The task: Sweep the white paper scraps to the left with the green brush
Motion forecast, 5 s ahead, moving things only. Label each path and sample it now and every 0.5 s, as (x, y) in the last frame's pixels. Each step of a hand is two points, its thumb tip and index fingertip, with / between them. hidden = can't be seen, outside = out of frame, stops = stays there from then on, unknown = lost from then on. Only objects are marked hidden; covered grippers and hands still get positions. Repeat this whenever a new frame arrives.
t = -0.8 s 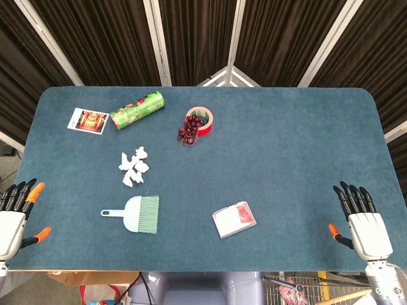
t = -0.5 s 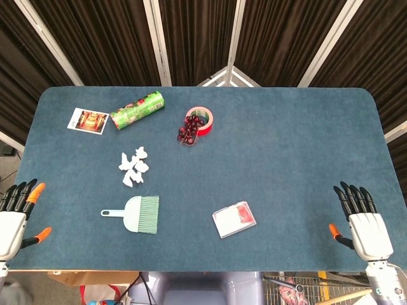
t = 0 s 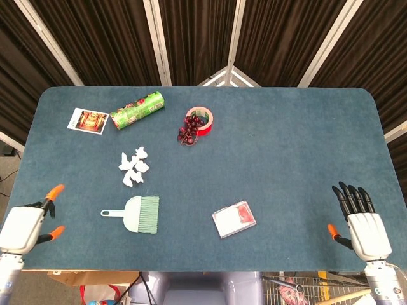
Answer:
green hand brush: (135, 214) (135, 214) (135, 214) (135, 214) (137, 213) (141, 189) (154, 170) (124, 166) (121, 162) (119, 160) (97, 159)
small white paper scrap: (141, 153) (141, 153) (141, 153) (141, 153) (141, 153) (141, 153) (141, 153) (135, 152) (123, 149) (114, 147) (114, 147)
twisted white paper scrap: (128, 163) (128, 163) (128, 163) (128, 163) (128, 163) (128, 163) hidden hidden hidden (105, 160) (98, 159)
large white paper scrap: (132, 177) (132, 177) (132, 177) (132, 177) (132, 177) (132, 177) (132, 177) (130, 177) (117, 175) (106, 173) (96, 172)
left robot hand: (64, 227)/(63, 186) (91, 221)/(93, 202) (106, 219)/(108, 207) (112, 219)/(114, 207) (114, 214)/(116, 204) (117, 191)/(119, 180) (133, 170)/(134, 160) (102, 168)/(103, 158) (99, 164)/(99, 154) (97, 162)/(97, 152) (75, 163)/(75, 153)

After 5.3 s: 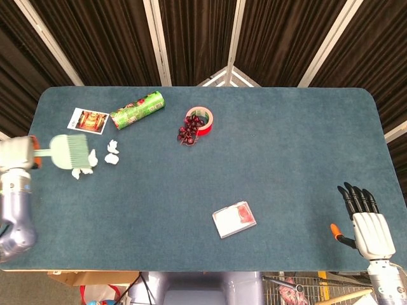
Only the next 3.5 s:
green hand brush: (63, 152) (79, 148) (109, 155) (85, 155) (70, 159) (119, 186) (148, 214) (146, 217)
small white paper scrap: (113, 147) (113, 147) hidden hidden (75, 149) (66, 151) stops
round white paper scrap: (112, 159) (111, 162) hidden hidden (92, 163) hidden (95, 164) (95, 164)
twisted white paper scrap: (89, 159) (78, 160) (78, 160) hidden (77, 160) stops
left robot hand: (38, 158)/(38, 148) (54, 156)/(52, 145) (86, 159)/(86, 149) (62, 160)/(61, 150) (44, 166)/(43, 155) (94, 189)/(95, 178) (116, 213)/(118, 189) (102, 214)/(104, 170)

